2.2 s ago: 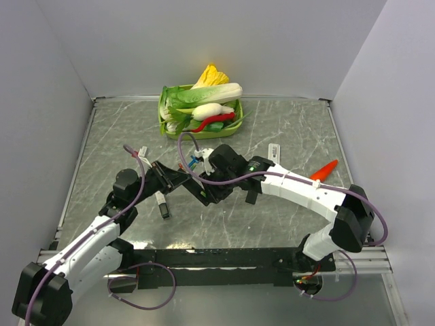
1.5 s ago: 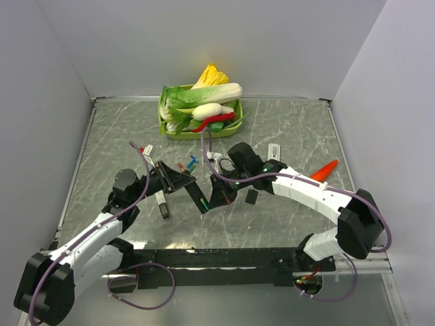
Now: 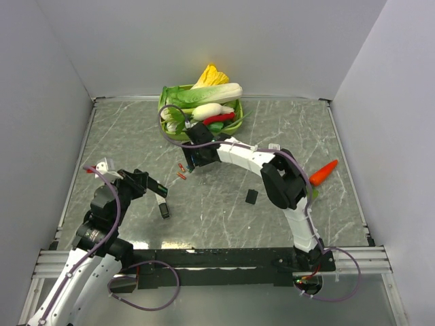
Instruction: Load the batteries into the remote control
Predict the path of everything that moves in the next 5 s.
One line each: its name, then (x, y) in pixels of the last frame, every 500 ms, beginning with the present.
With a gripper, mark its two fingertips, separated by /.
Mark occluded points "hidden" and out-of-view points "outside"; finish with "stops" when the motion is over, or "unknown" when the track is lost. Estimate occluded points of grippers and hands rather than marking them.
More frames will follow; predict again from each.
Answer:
green battery: (191, 169) hidden hidden hidden hidden (231, 199) (231, 199) (232, 198) (232, 199) (232, 200) (234, 202)
robot's right gripper: (191, 167)/(205, 162) (189, 167)/(198, 164) (190, 170)/(198, 167) (205, 176)/(205, 176) (232, 196)/(232, 196) (228, 198)/(238, 196) (224, 183)/(243, 171) (228, 193)/(237, 183) (228, 198)/(234, 195) (232, 198)/(233, 198) (235, 200)/(237, 202)

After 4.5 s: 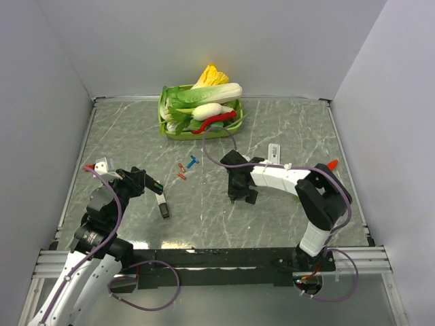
black remote control: (147, 180) (147, 180) (146, 179) (146, 179) (145, 179) (146, 179) (146, 179) (154, 179) (168, 179) (180, 178) (183, 176)
green battery: (158, 186) (158, 186) (157, 185) (157, 185) (156, 185) (157, 185) (157, 185) (165, 186) (181, 186) (193, 186) (195, 183)
robot's left gripper: (140, 171)/(143, 170) (140, 171)/(143, 170) (139, 170)/(142, 170) (138, 170)/(141, 170) (138, 170)/(141, 169) (138, 170)/(141, 169) (139, 170)/(141, 169) (142, 170)/(144, 169) (162, 172)/(164, 171) (173, 168)/(175, 167) (175, 164)/(176, 163)
robot's right gripper: (233, 198)/(233, 198) (234, 200)/(237, 202) (226, 192)/(242, 202) (227, 191)/(245, 179) (232, 200)/(231, 181) (232, 205)/(228, 190) (229, 205)/(226, 193) (225, 198)/(225, 198) (221, 196)/(221, 196) (203, 172)/(203, 172) (188, 177)/(188, 177)

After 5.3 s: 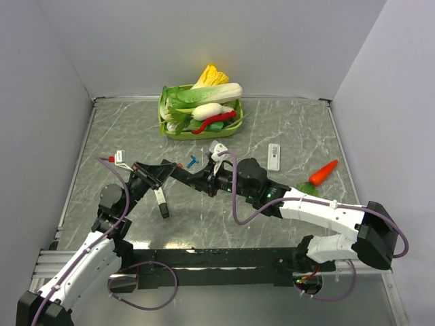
robot's right gripper: (188, 178)/(188, 178) (190, 175)/(190, 175) (189, 180)/(189, 180) (191, 183)/(191, 183) (190, 182)/(190, 182) (188, 185)/(191, 181) (186, 189)/(192, 179) (192, 183)/(196, 172) (194, 185)/(197, 177) (191, 182)/(194, 176) (192, 185)/(194, 182)

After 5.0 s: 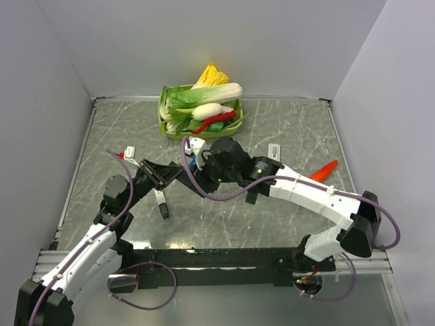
robot's left gripper: (182, 168)/(182, 167) (181, 167)/(181, 166) (179, 166)/(180, 165) (179, 167)/(179, 166) (178, 169)/(178, 167) (177, 172)/(178, 171) (176, 174)/(177, 172) (173, 174)/(174, 172) (171, 168)/(172, 166) (174, 169)/(175, 168) (176, 174)/(177, 173)
robot's right gripper: (192, 185)/(194, 182) (192, 184)/(192, 184) (193, 182)/(193, 181) (192, 185)/(193, 183) (189, 193)/(192, 184) (188, 198)/(192, 188) (188, 194)/(191, 189) (185, 204)/(192, 189) (200, 198)/(213, 175) (227, 190)/(246, 178) (243, 196)/(265, 197)

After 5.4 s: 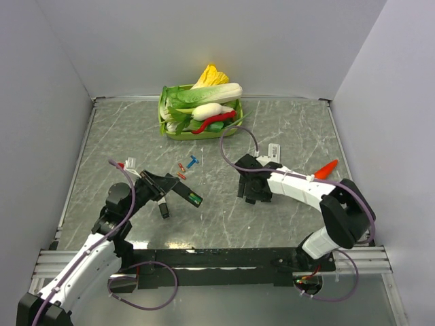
black remote control: (184, 190) (184, 190) (186, 188) (190, 187) stops
green battery: (196, 198) (196, 198) (198, 196) (203, 194) (203, 192) hidden hidden hidden hidden hidden hidden
green battery: (194, 200) (195, 200) (197, 198) (201, 196) (202, 195) hidden hidden hidden hidden hidden hidden
robot's left gripper: (176, 179)/(178, 178) (176, 179)/(178, 178) (178, 177)/(179, 177) (184, 176)/(184, 175) (185, 174)/(186, 172) (185, 173)/(185, 171) stops
robot's right gripper: (244, 196)/(262, 199) (244, 197)/(258, 200) (245, 197)/(254, 199) (233, 193)/(241, 189) (211, 191)/(217, 182) (209, 199)/(214, 189) (206, 199)/(211, 190) (205, 198)/(210, 189) stops

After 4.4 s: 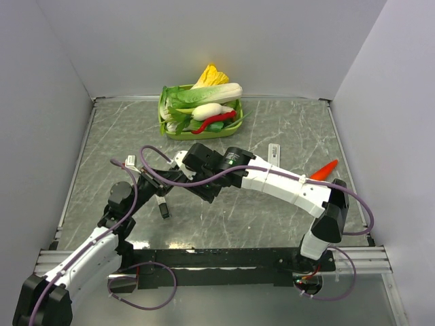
robot's left gripper: (182, 173)/(182, 171) (182, 172)/(182, 170) (182, 172)/(182, 171) (182, 172)/(182, 171) (182, 172)/(182, 171) (184, 172)/(184, 171) (191, 169)/(192, 168) (195, 173)/(196, 172) stops
robot's right gripper: (204, 198)/(209, 189) (204, 199)/(210, 187) (199, 199)/(210, 178) (200, 187)/(215, 170) (200, 186)/(215, 169) (209, 183)/(220, 161) (223, 212)/(218, 189) (216, 211)/(210, 193) (211, 212)/(205, 194) (210, 210)/(204, 195) (207, 207)/(203, 196)

